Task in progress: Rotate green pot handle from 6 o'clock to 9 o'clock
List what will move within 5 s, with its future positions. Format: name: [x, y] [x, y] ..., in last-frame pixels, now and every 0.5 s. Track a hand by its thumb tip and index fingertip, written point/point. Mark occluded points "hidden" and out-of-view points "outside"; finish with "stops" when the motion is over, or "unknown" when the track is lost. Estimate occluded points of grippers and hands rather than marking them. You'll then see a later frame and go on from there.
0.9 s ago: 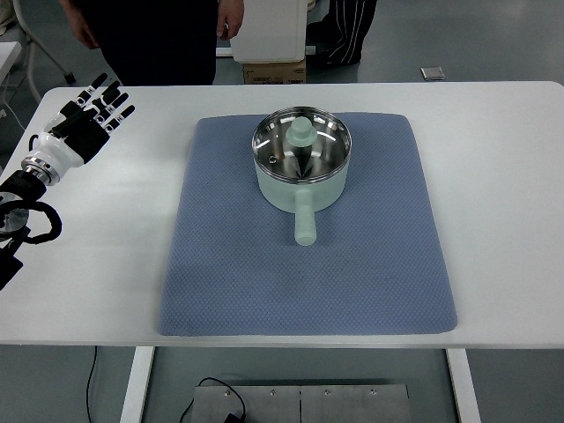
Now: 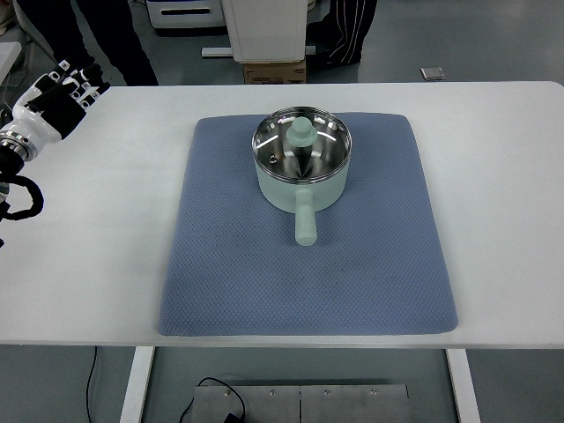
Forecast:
green pot with lid and handle: [302, 166] [302, 166] [302, 166] [302, 166] [301, 166] [294, 167] [289, 165] [287, 163] stops
black and white robot hand: [75, 86]/[108, 85] [207, 63]/[237, 54] [342, 151]/[350, 124] [337, 247]/[350, 211] [306, 257]/[316, 220] [280, 259]/[288, 222] [248, 249]/[254, 212] [225, 220]/[228, 183] [203, 191]/[202, 154] [187, 153]/[190, 121] [146, 89]/[172, 81]

